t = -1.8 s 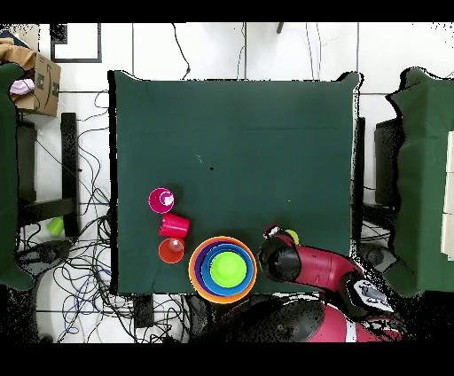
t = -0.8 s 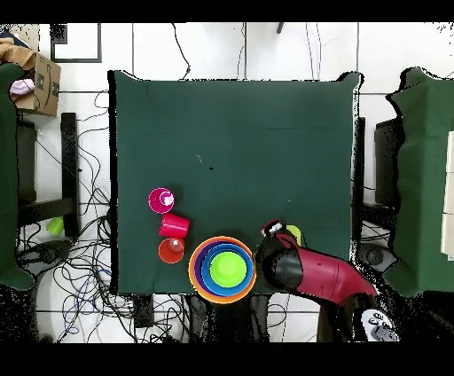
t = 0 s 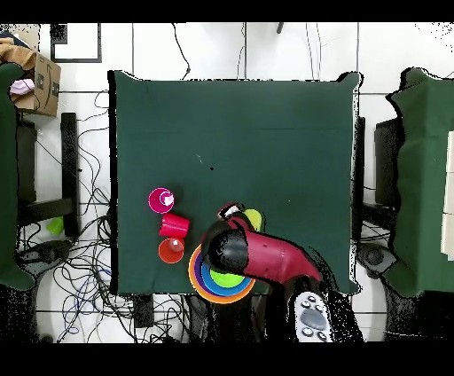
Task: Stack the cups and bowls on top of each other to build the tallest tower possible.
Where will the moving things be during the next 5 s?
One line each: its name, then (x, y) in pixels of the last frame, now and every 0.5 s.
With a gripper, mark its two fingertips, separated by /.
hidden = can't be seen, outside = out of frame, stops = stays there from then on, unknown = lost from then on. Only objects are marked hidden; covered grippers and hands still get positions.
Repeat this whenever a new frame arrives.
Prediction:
yellow cup: (249, 221) (230, 212) (214, 212) (195, 214) (179, 215) (171, 215) (176, 206) (176, 198) (167, 197) (157, 193) (151, 193)
gripper: (245, 213)/(245, 213) (225, 204)/(225, 204) (211, 203)/(211, 203) (189, 205)/(189, 205) (175, 205)/(175, 205) (167, 204)/(167, 204) (178, 196)/(178, 196) (173, 185)/(173, 185) (162, 188)/(162, 188) (154, 180)/(154, 180) (146, 180)/(146, 180)

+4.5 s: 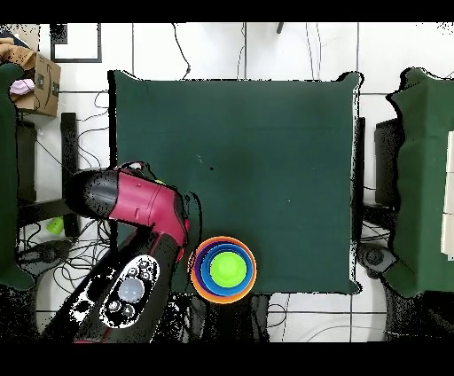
yellow cup: (156, 192) (151, 193) (151, 193) (152, 193) (151, 193) (152, 198) (154, 202) (161, 199) (163, 199) (165, 202) (167, 204)
magenta cup: hidden hidden hidden hidden hidden hidden (155, 200) (162, 198) (164, 198) (165, 200) (168, 202)
gripper: (153, 179)/(153, 179) (145, 181)/(145, 181) (146, 181)/(146, 181) (148, 179)/(148, 179) (146, 180)/(146, 180) (145, 186)/(145, 186) (148, 192)/(148, 192) (160, 184)/(160, 184) (161, 186)/(161, 186) (163, 192)/(163, 192) (169, 193)/(169, 193)

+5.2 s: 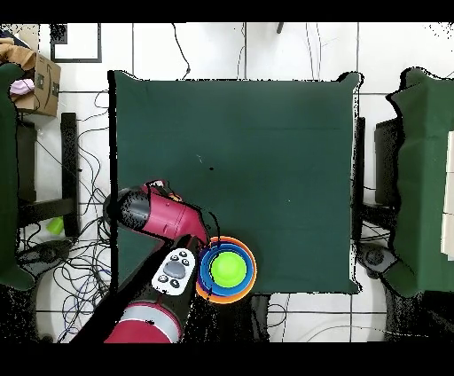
gripper: (171, 194)/(172, 198) (172, 190)/(175, 203) (172, 191)/(176, 204) (164, 199)/(168, 213) (163, 204)/(167, 219) (186, 208)/(188, 223) (189, 220)/(192, 234) (177, 222)/(180, 236) (180, 222)/(184, 237) (188, 226)/(191, 240) (186, 229)/(190, 243)

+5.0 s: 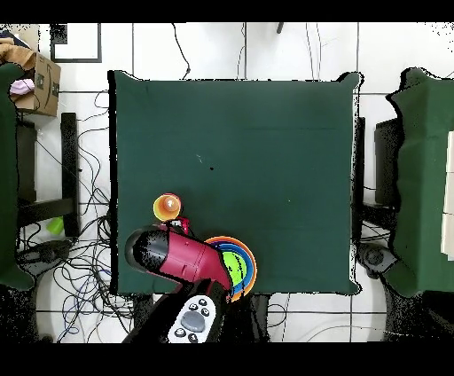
gripper: (186, 229)/(190, 243) (186, 230)/(189, 244) (190, 233)/(193, 247) (193, 239)/(196, 252) (190, 238)/(194, 251) (176, 236)/(180, 250) (176, 235)/(180, 248) (178, 233)/(182, 246) (171, 232)/(176, 244) (171, 232)/(175, 244) (178, 236)/(181, 245)

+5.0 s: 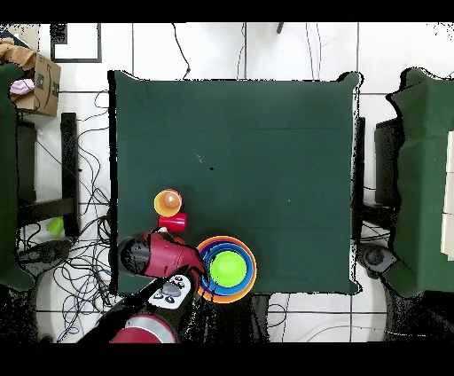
gripper: (176, 234)/(180, 246) (180, 242)/(180, 242) (179, 242)/(179, 242) (170, 242)/(170, 242) (177, 242)/(177, 242) (194, 226)/(194, 226) (194, 201)/(194, 201) (196, 187)/(196, 187) (193, 184)/(193, 184) (175, 184)/(175, 184) (172, 184)/(172, 184)

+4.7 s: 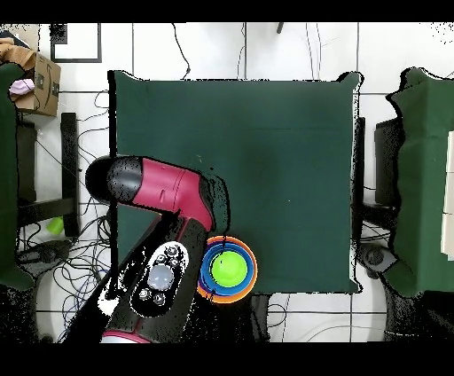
gripper: (171, 183)/(171, 183) (179, 185)/(179, 185) (186, 186)/(186, 186) (184, 186)/(184, 186) (182, 187)/(182, 187) (178, 187)/(178, 187) (178, 185)/(178, 185) (174, 186)/(174, 186) (169, 191)/(169, 191) (176, 202)/(176, 202) (177, 201)/(177, 201)

